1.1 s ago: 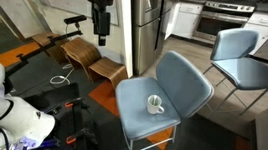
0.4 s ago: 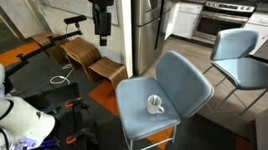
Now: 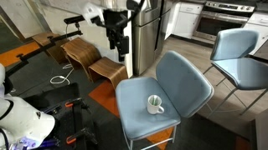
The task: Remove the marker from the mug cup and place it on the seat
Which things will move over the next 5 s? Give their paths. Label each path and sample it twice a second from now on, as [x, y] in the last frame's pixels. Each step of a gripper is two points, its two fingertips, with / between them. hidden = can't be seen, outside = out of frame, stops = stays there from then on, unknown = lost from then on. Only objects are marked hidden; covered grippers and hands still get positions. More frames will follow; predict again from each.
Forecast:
gripper: [122, 60]/[114, 49] [137, 81]/[126, 71] [144, 90]/[132, 83] [154, 97]/[141, 91] [159, 100]/[148, 96] [161, 100]/[151, 97] [162, 100]/[154, 98] [162, 101]/[153, 98] [159, 100]/[151, 97] [160, 99]/[153, 96] [161, 100]/[152, 96]

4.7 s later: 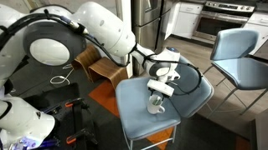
green marker: [154, 104] [154, 104] [154, 104] [154, 104] [154, 104] [154, 104] [154, 104] [152, 100] [149, 90] [136, 86] [131, 94]
gripper: [162, 99]/[153, 95] [159, 100]/[152, 97] [158, 100]/[152, 97] [157, 102]/[151, 98] [159, 100]/[154, 97] [158, 102]/[154, 100] [157, 102]/[154, 100] [154, 99]/[151, 97] [151, 89]/[149, 88] [138, 85]/[135, 84] [132, 93]/[130, 92]

